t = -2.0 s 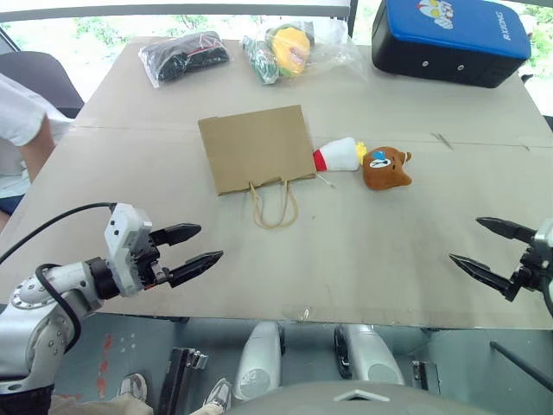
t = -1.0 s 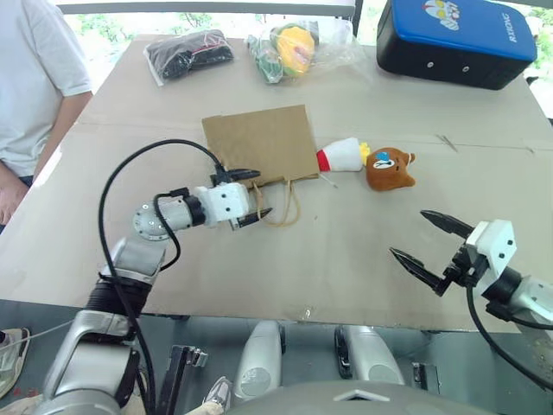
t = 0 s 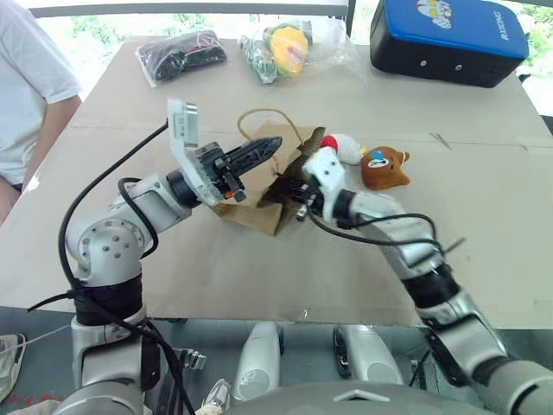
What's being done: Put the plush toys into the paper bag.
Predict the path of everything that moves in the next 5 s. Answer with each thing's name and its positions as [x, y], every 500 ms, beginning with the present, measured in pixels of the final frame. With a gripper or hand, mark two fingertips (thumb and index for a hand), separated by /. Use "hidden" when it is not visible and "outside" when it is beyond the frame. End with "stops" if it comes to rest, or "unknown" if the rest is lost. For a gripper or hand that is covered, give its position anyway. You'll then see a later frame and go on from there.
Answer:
brown paper bag: [266, 177] [243, 173] [237, 165] [226, 161] [228, 162] [245, 165] [243, 170] [232, 160] [227, 161] [233, 161] [239, 164]
brown bear plush toy: [386, 169] [377, 168] [377, 168] [380, 169] [383, 170] [347, 93] [271, 164] [238, 159] [232, 158] [241, 161] [253, 168]
white and red rocket plush toy: [341, 149] [328, 154] [326, 157] [330, 157] [332, 156] [332, 156] [332, 156] [337, 156] [334, 153] [318, 149] [275, 150]
left gripper: [281, 137]/[282, 141] [240, 102]/[243, 106] [188, 79]/[192, 83] [190, 92]/[194, 96] [202, 99]/[206, 103] [221, 100]/[225, 104] [231, 105]/[234, 108] [181, 119]/[184, 122] [171, 111]/[174, 114] [182, 105]/[185, 108] [200, 99]/[204, 103]
right gripper: [276, 182]/[273, 186] [256, 196]/[254, 201] [255, 199]/[253, 203] [331, 171]/[322, 184] [373, 157]/[368, 173] [348, 81]/[339, 92] [257, 156]/[256, 164] [331, 69]/[312, 100] [337, 129]/[328, 145] [322, 138]/[317, 152] [278, 138]/[276, 154]
human hand: [12, 206]/[1, 225] [3, 192]/[8, 206] outside outside outside outside outside outside outside outside outside

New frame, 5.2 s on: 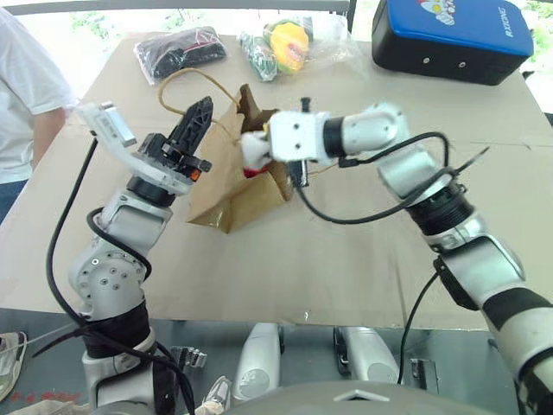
brown paper bag: [241, 165] [241, 171] [238, 172] [236, 170] [244, 157] [277, 147] [299, 160] [299, 157] [303, 148] [314, 144] [319, 159]
brown bear plush toy: [257, 170] [261, 176] [260, 176] [257, 174] [264, 165] [298, 155] [319, 163] [317, 158] [314, 150] hidden hidden
white and red rocket plush toy: [258, 150] [255, 167] [248, 171] [242, 168] [241, 158] [269, 150] [293, 161] [292, 158] [290, 147] [294, 138] [301, 152]
left gripper: [207, 97]/[211, 100] [208, 99]/[211, 103] [202, 96]/[206, 100] [198, 91]/[202, 95] [191, 77]/[196, 81] [206, 88]/[213, 90] [229, 136]/[242, 139] [234, 166]/[256, 180] [265, 174]/[292, 189] [272, 166]/[287, 173] [269, 168]/[282, 185]
right gripper: [260, 137]/[259, 155] [250, 142]/[260, 181] [260, 139]/[271, 177] [284, 136]/[287, 154] [304, 108]/[300, 111] [326, 80]/[314, 89] [359, 124]/[340, 142] [351, 178]/[340, 197] [299, 192]/[296, 198] [306, 195]/[302, 203] [365, 199]/[355, 221]
human hand: outside [19, 194]/[12, 208] [19, 193]/[12, 208] [20, 193]/[12, 208] [19, 193]/[10, 210] [15, 195]/[5, 213] [13, 191]/[3, 209] [11, 179]/[3, 195] outside outside outside

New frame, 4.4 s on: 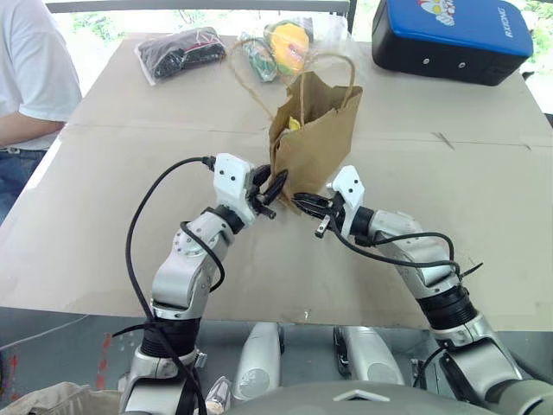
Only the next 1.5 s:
brown paper bag: [313, 141] [318, 156] [323, 172] [326, 182]
white and red rocket plush toy: [293, 136] [299, 149] [306, 162] [310, 171]
left gripper: [273, 166]/[288, 170] [270, 168]/[283, 182] [267, 169]/[278, 194] [264, 167]/[273, 201]
right gripper: [295, 195]/[291, 200] [353, 198]/[344, 217] [411, 202]/[397, 235] [456, 205]/[438, 249]

